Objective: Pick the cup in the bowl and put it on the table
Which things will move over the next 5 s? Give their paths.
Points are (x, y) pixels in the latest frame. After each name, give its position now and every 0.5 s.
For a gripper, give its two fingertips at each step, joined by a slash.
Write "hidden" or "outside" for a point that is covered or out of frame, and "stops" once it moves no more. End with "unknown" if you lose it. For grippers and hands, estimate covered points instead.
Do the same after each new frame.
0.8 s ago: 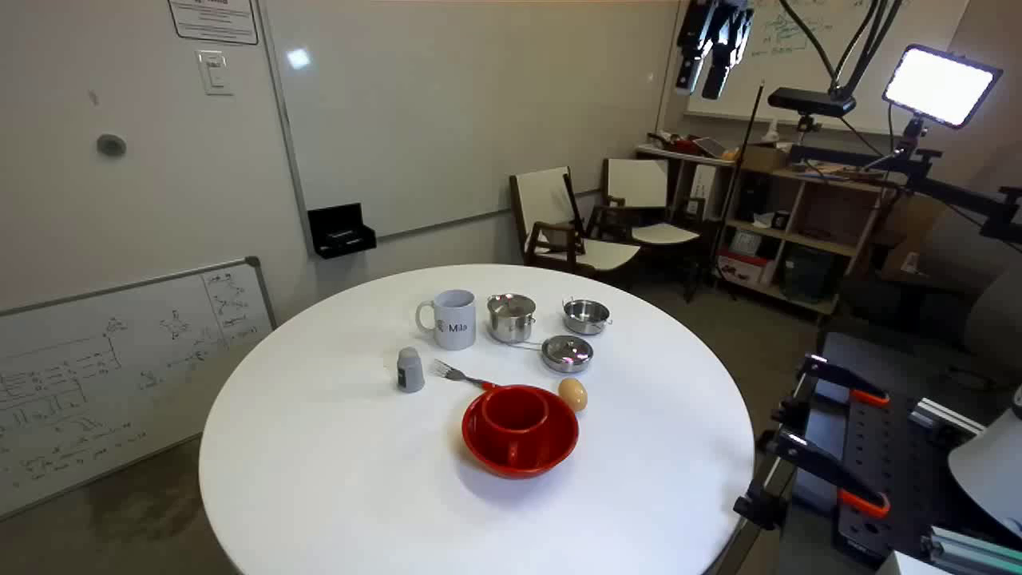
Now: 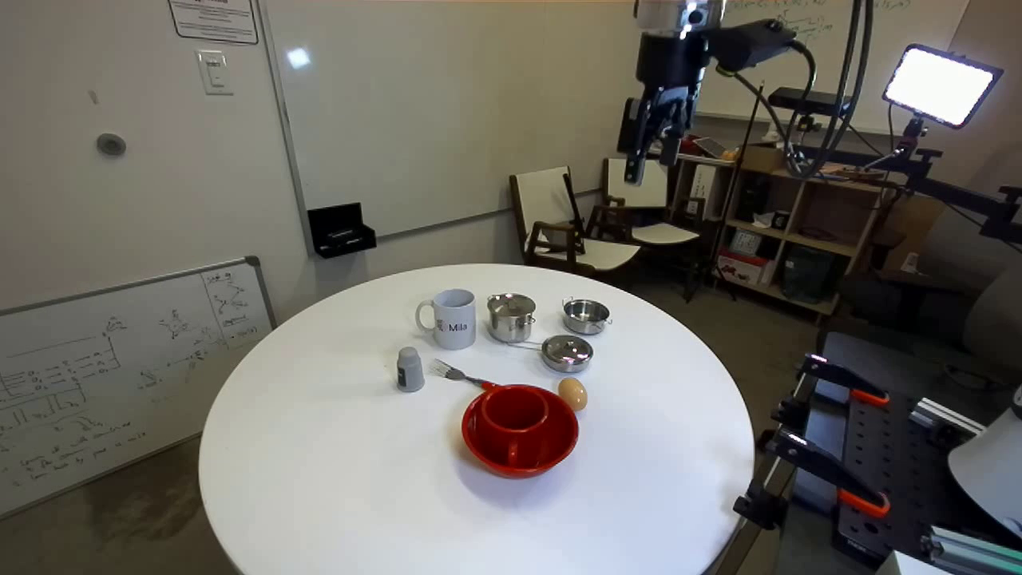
red mug: (514, 425) (514, 425) (514, 425) (514, 425) (514, 425) (514, 425) (514, 425) (511, 422) (505, 412) (499, 388) (492, 364)
gripper: (663, 163)/(631, 182) (637, 242)/(602, 259) (636, 253)/(602, 268) (610, 292)/(577, 312) (559, 336)/(526, 363) (543, 359)/(512, 391) (545, 373)/(516, 404) (538, 389)/(524, 403) (524, 389)/(521, 392) (523, 389)/(520, 392) (509, 355)/(506, 357)

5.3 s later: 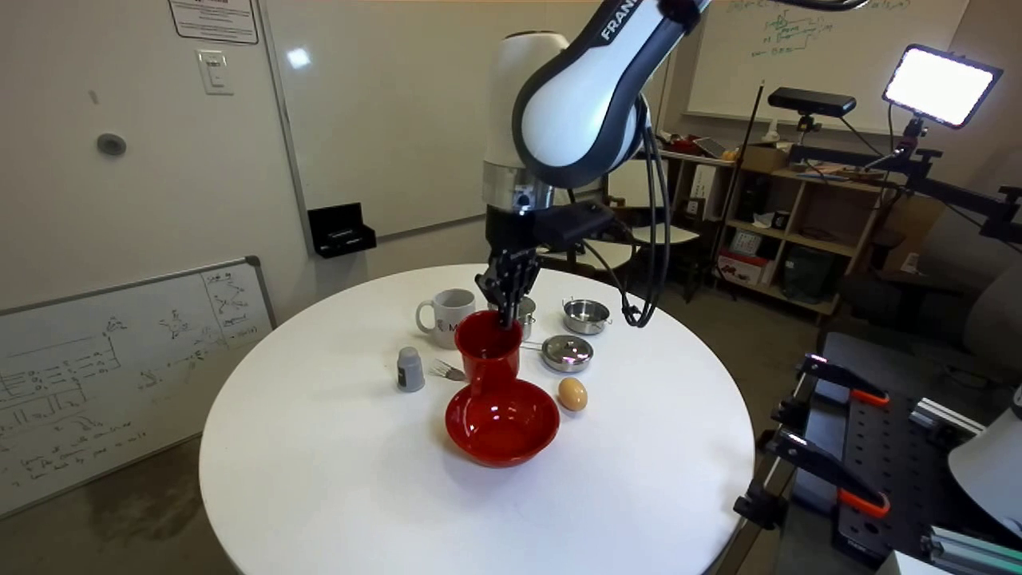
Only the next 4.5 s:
red mug: (489, 351) (547, 312) (615, 300) (629, 298) (632, 319) (629, 352) (627, 375) (621, 385) stops
gripper: (507, 324)/(504, 326) (566, 287)/(562, 289) (637, 280)/(633, 281) (662, 279)/(658, 279) (656, 298)/(651, 298) (653, 334)/(648, 334) (649, 357)/(644, 358) (647, 369)/(642, 369) (659, 368)/(638, 370) (673, 355)/(625, 362)

